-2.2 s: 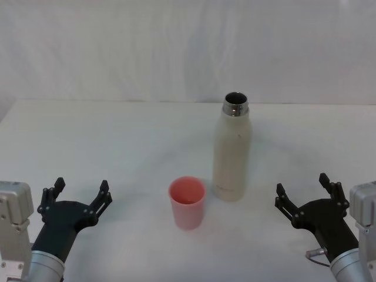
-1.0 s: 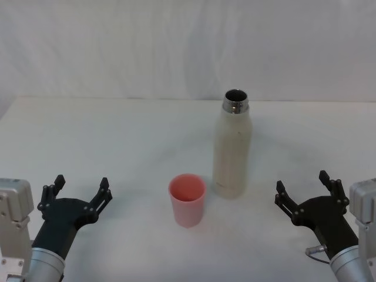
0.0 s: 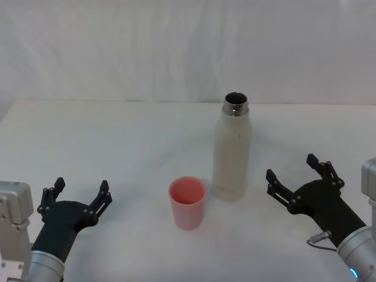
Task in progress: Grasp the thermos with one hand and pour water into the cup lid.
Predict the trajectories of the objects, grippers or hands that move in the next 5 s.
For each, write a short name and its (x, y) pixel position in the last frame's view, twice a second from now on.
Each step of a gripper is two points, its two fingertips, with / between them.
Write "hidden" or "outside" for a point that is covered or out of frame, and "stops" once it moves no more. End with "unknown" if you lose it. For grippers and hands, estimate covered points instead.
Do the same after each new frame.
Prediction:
robot's right gripper: (270, 171)/(309, 159) (254, 174)/(291, 159) (248, 175)/(284, 161) (246, 172)/(283, 158) (241, 166)/(276, 153) (233, 158)/(267, 147) (224, 155)/(257, 143) (222, 151)/(255, 138) (219, 147)/(252, 135) (214, 144)/(247, 132) (215, 144)/(247, 132)

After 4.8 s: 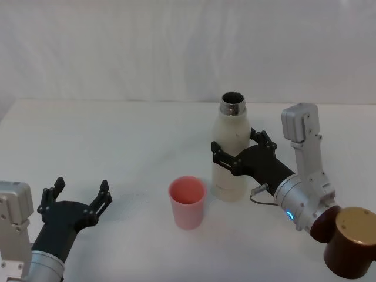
cream thermos bottle: (231, 149) (231, 149) (231, 149) (231, 149) (231, 149) (239, 143) (248, 137) (251, 142) (253, 151) (257, 154) (253, 157)
robot's right gripper: (215, 144)/(248, 132) (216, 144)/(247, 132) (216, 144)/(247, 132) (216, 144)/(247, 132) (216, 143)/(247, 131) (220, 137)/(252, 123) (230, 141)/(262, 120) (233, 154)/(263, 126) (237, 167)/(263, 135) (239, 170)/(263, 137) (235, 174)/(255, 140)

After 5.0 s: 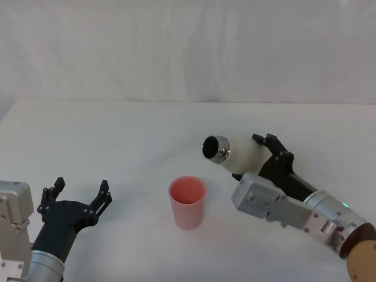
cream thermos bottle: (253, 157) (257, 162) (256, 161) (255, 160) (253, 159) (250, 157) (251, 155) (252, 153) (251, 152) stops
robot's right gripper: (235, 174)/(255, 140) (237, 178)/(254, 144) (235, 179)/(249, 144) (235, 179)/(246, 145) (234, 179)/(244, 145) (231, 178)/(239, 144) (233, 176)/(240, 143) (234, 174)/(240, 141) (233, 174)/(238, 141) stops

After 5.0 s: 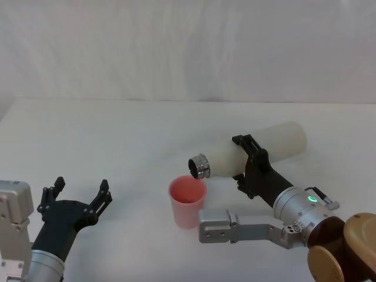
cream thermos bottle: (250, 150) (250, 149) (250, 148) (250, 149) (250, 149) (250, 148) (249, 147) (261, 143) (272, 137) (278, 129) (277, 128)
robot's right gripper: (233, 174)/(236, 141) (232, 173)/(234, 141) (233, 172)/(235, 140) (233, 173)/(235, 140) (233, 173)/(235, 140) (233, 172)/(235, 139) (231, 170)/(236, 136) (241, 162)/(256, 127) (250, 153)/(275, 120) (256, 141)/(290, 113) (258, 135)/(294, 115)

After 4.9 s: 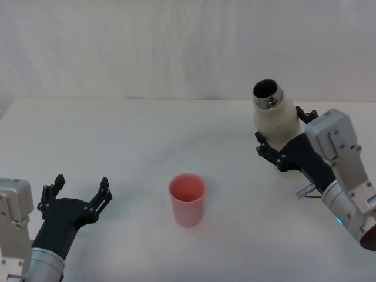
cream thermos bottle: (280, 128) (266, 127) (253, 127) (244, 131) (243, 140) (243, 146) (242, 149) stops
robot's right gripper: (260, 136)/(296, 115) (249, 129)/(285, 112) (235, 124)/(269, 112) (229, 127)/(262, 117) (228, 136)/(260, 126) (229, 140)/(261, 130) (227, 143)/(259, 133) (227, 148)/(259, 137) (226, 148)/(259, 136) (226, 148)/(260, 136) (228, 147)/(262, 135)

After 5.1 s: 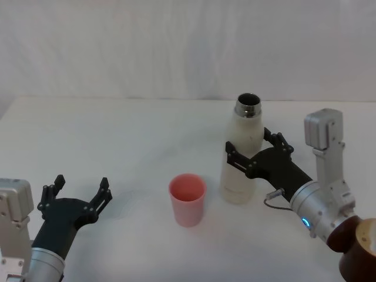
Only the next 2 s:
robot's right gripper: (230, 147)/(264, 135) (237, 153)/(271, 140) (246, 159)/(281, 145) (246, 189)/(281, 173) (234, 195)/(267, 179)

